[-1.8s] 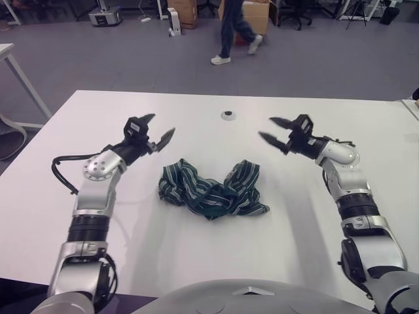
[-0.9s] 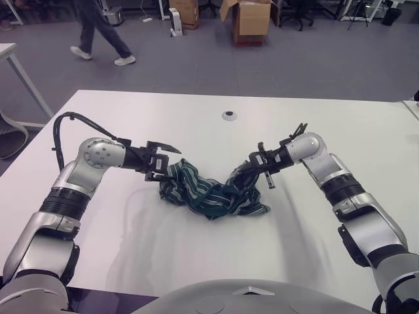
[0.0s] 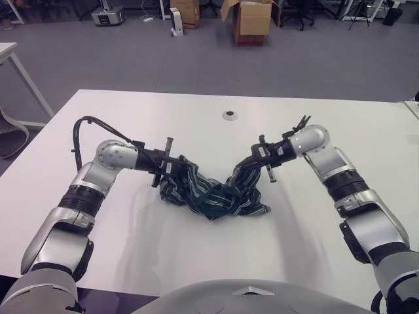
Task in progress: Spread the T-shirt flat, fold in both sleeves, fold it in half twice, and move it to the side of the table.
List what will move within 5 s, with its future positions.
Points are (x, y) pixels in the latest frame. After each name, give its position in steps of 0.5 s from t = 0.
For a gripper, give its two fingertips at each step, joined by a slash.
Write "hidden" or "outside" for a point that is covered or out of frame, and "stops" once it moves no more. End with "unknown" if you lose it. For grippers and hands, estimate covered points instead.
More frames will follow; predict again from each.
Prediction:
green striped T-shirt: (213, 192) (221, 150) (229, 108) (240, 177) (234, 122) (229, 124) (226, 137) (227, 165) (228, 194) (228, 206) (228, 206)
left gripper: (188, 165)/(187, 168) (185, 112)/(185, 115) (183, 59)/(183, 63) (192, 177)/(192, 181) (187, 61)/(187, 65) (182, 81)/(182, 84) (177, 114)/(176, 119) (173, 167)/(171, 176) (169, 221)/(166, 232) (164, 235)/(161, 245) (158, 223)/(157, 228)
right gripper: (238, 165)/(240, 168) (265, 109)/(266, 113) (293, 53)/(293, 57) (303, 168)/(304, 172) (292, 53)/(291, 57) (287, 76)/(287, 80) (285, 114)/(285, 118) (287, 172)/(288, 180) (289, 231)/(291, 241) (289, 233)/(289, 245) (288, 198)/(283, 210)

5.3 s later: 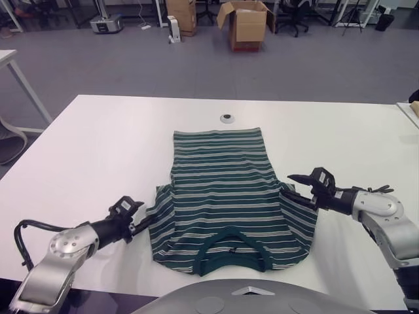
green striped T-shirt: (227, 205) (218, 207) (218, 207) (219, 207) (223, 207) (222, 207) (221, 207) stops
left gripper: (155, 217)/(155, 218) (133, 218)/(134, 220) (134, 215)/(136, 217) (142, 202)/(144, 204) (172, 212)/(178, 216) (159, 204)/(172, 208) (142, 193)/(158, 196) (146, 194)/(162, 200) (140, 210)/(145, 252) (146, 233)/(137, 268) (159, 243)/(155, 256)
right gripper: (287, 177)/(280, 190) (294, 178)/(280, 188) (299, 172)/(284, 181) (312, 185)/(297, 190) (313, 204)/(301, 204) (310, 213)/(302, 213) (291, 208)/(288, 211) (257, 219)/(255, 222) (283, 218)/(280, 239) (287, 241)/(293, 273) (283, 237)/(287, 261)

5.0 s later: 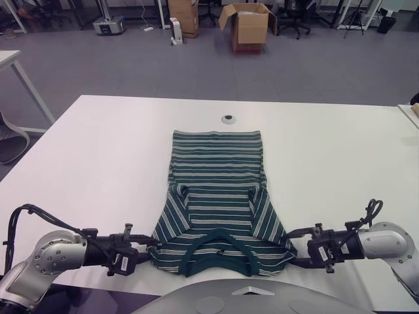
green striped T-shirt: (218, 207) (219, 209) (225, 193) (222, 172) (217, 166) (217, 166) (229, 192) (279, 186) (242, 187) stops
left gripper: (159, 243)/(155, 256) (153, 247)/(153, 250) (163, 185)/(163, 189) (172, 147)/(172, 150) (170, 147)/(170, 149) (145, 128)/(158, 127) (115, 105)/(130, 103) (113, 101)/(130, 101) (139, 101)/(156, 102) (163, 153)/(173, 167) (191, 198)/(190, 222)
right gripper: (283, 237)/(287, 261) (293, 245)/(294, 249) (297, 183)/(298, 187) (275, 140)/(276, 144) (263, 138)/(263, 141) (240, 120)/(233, 128) (227, 191)/(231, 207) (277, 136)/(275, 151) (223, 160)/(220, 169) (268, 171)/(267, 186) (283, 206)/(287, 225)

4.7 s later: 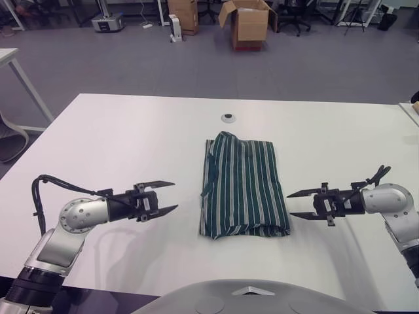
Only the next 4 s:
green striped T-shirt: (243, 187) (243, 187) (238, 190) (234, 192) (234, 181) (232, 178) (232, 179) (173, 174) (115, 169)
left gripper: (175, 184)/(178, 205) (201, 207)/(198, 233) (200, 221)/(199, 236) (200, 235)/(199, 239) (194, 168)/(194, 171) (197, 148)/(199, 153) (218, 164)/(222, 174) (163, 173)/(173, 177) (103, 177)/(118, 175)
right gripper: (287, 197)/(289, 213) (281, 213)/(285, 234) (279, 218)/(282, 230) (278, 222)/(278, 226) (279, 176)/(279, 179) (273, 155)/(271, 160) (283, 144)/(277, 150) (288, 147)/(280, 152) (290, 152)/(281, 156)

